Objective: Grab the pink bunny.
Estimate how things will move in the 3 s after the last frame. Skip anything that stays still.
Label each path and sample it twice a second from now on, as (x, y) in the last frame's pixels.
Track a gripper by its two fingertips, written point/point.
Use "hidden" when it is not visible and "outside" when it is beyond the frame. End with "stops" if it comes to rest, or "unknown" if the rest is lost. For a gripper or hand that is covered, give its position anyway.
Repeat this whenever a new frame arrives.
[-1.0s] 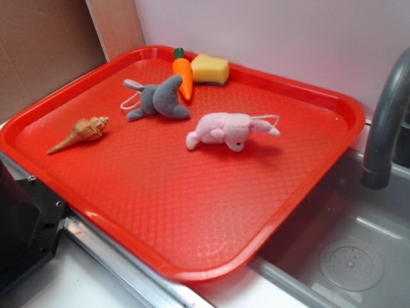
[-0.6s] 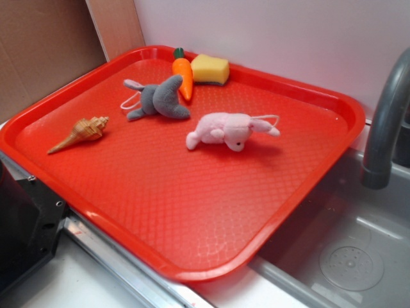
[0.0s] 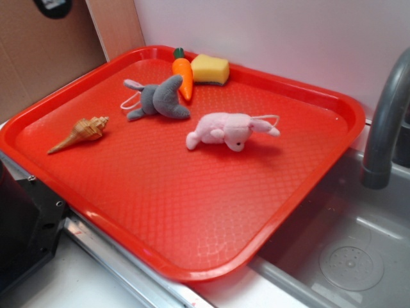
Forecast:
pink plush bunny: (227, 131) (227, 131) (227, 131) (227, 131) (230, 128) (192, 76) (154, 22)
robot's right gripper: outside (168, 5)/(161, 29) (228, 57)/(210, 83) (242, 109)/(226, 138) (243, 119)/(232, 141) (206, 76)/(210, 96) (119, 9)/(141, 16)

